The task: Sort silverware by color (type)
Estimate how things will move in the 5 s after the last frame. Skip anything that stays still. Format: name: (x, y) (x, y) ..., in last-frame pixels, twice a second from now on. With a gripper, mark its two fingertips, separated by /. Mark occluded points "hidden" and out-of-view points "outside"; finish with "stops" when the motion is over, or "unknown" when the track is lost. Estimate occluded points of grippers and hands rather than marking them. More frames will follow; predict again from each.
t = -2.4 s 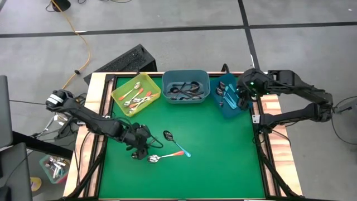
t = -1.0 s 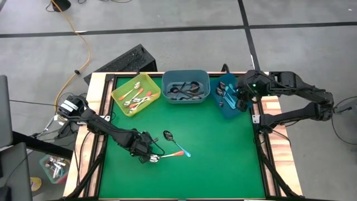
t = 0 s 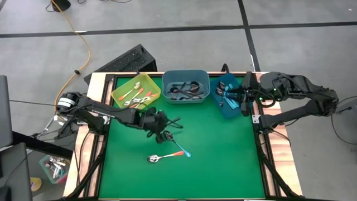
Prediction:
black spoon: (168, 124) (180, 104) (191, 84) (179, 71) (177, 71) (176, 67) (176, 63) (174, 60) (171, 61) (167, 63) (167, 66)
robot's left gripper: (165, 126)/(165, 126) (176, 106)/(176, 106) (189, 87)/(189, 87) (176, 74)/(176, 74) (176, 74)/(176, 74) (179, 77)/(179, 77) (178, 69)/(178, 69) (173, 58)/(173, 58) (172, 63)/(172, 63) (167, 66)/(167, 66) (168, 69)/(168, 69)
robot's right gripper: (225, 97)/(227, 92) (225, 95)/(226, 90) (210, 90)/(211, 85) (189, 85)/(190, 76) (180, 80)/(180, 70) (181, 74)/(182, 63) (182, 70)/(183, 60) (188, 58)/(190, 48) (179, 66)/(180, 57) (175, 63)/(176, 55) (170, 67)/(170, 59)

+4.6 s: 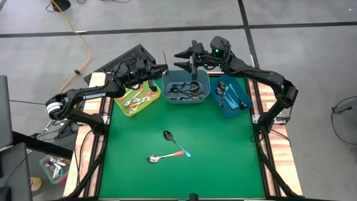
black spoon: (166, 63) (168, 67) (170, 72) (170, 73) (170, 73) (172, 68) (180, 62) (182, 70) (182, 79) (184, 82) (185, 85)
robot's left gripper: (167, 66)/(167, 66) (169, 70)/(169, 70) (171, 75)/(171, 75) (171, 75)/(171, 75) (171, 77)/(171, 77) (171, 75)/(172, 77) (170, 72)/(172, 76) (170, 64)/(171, 67) (159, 60)/(161, 63) (157, 62)/(160, 64) (156, 63)/(158, 66)
robot's right gripper: (174, 63)/(175, 55) (170, 68)/(170, 60) (169, 72)/(168, 64) (168, 76)/(167, 70) (168, 73)/(168, 72) (169, 67)/(169, 67) (176, 60)/(176, 60) (180, 70)/(180, 69) (179, 79)/(179, 78) (181, 84)/(182, 82) (181, 80)/(183, 76)

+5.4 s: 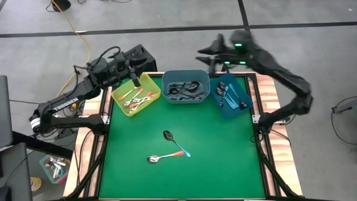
robot's left gripper: (147, 59)/(149, 62) (152, 71)/(153, 74) (154, 83)/(155, 87) (129, 82)/(130, 86) (117, 84)/(118, 88) (118, 91)/(117, 95) (129, 103)/(128, 106) (139, 111)/(138, 114) (151, 118)/(152, 121) (159, 123)/(160, 126) (162, 129)/(164, 132)
robot's right gripper: (193, 59)/(195, 53) (236, 68)/(237, 60) (233, 82)/(233, 76) (226, 88)/(226, 82) (217, 89)/(216, 84) (214, 86)/(213, 81) (203, 116)/(201, 111) (197, 120)/(196, 116) (191, 130)/(192, 126) (194, 134)/(196, 130) (197, 134)/(199, 130)

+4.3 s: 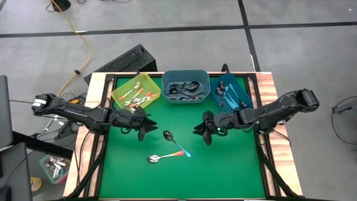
robot's left gripper: (157, 124)/(157, 127) (162, 127)/(164, 130) (164, 130)/(166, 133) (164, 133)/(166, 136) (164, 132)/(165, 135) (164, 130)/(165, 134) (164, 126)/(167, 133) (165, 129)/(166, 136) (165, 133)/(165, 142) (167, 128)/(168, 137) (170, 126)/(172, 135)
robot's right gripper: (193, 133)/(194, 129) (197, 135)/(199, 131) (199, 134)/(201, 130) (200, 134)/(202, 130) (200, 134)/(202, 130) (200, 134)/(202, 130) (194, 128)/(196, 125) (195, 129)/(197, 126) (194, 131)/(196, 128) (190, 130)/(192, 126) (191, 132)/(192, 128)

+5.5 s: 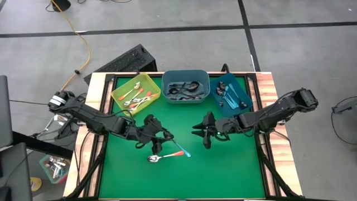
robot's left gripper: (166, 130)/(169, 138) (163, 126)/(166, 133) (159, 130)/(162, 138) (159, 126)/(163, 133) (159, 123)/(164, 130) stops

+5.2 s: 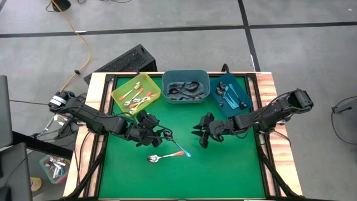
robot's left gripper: (160, 121)/(164, 128) (160, 121)/(164, 128) (155, 111)/(160, 118) (138, 103)/(143, 110) (128, 100)/(132, 107) (119, 96)/(122, 104) (112, 94)/(114, 101) (112, 93)/(114, 99) (119, 97)/(120, 103) (124, 102)/(124, 108) (124, 102)/(125, 108)
robot's right gripper: (192, 132)/(193, 128) (191, 133)/(193, 129) (186, 137)/(187, 132) (182, 138)/(183, 132) (176, 136)/(177, 130) (169, 139)/(171, 133) (170, 139)/(173, 134) (173, 141)/(175, 136) (173, 137)/(175, 132) (175, 141)/(177, 137) (174, 145)/(176, 141)

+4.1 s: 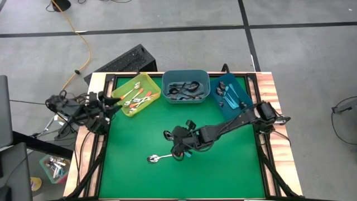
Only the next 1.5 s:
robot's right gripper: (173, 137)/(175, 133) (173, 142)/(176, 138) (175, 146)/(177, 141) (178, 143)/(178, 143)

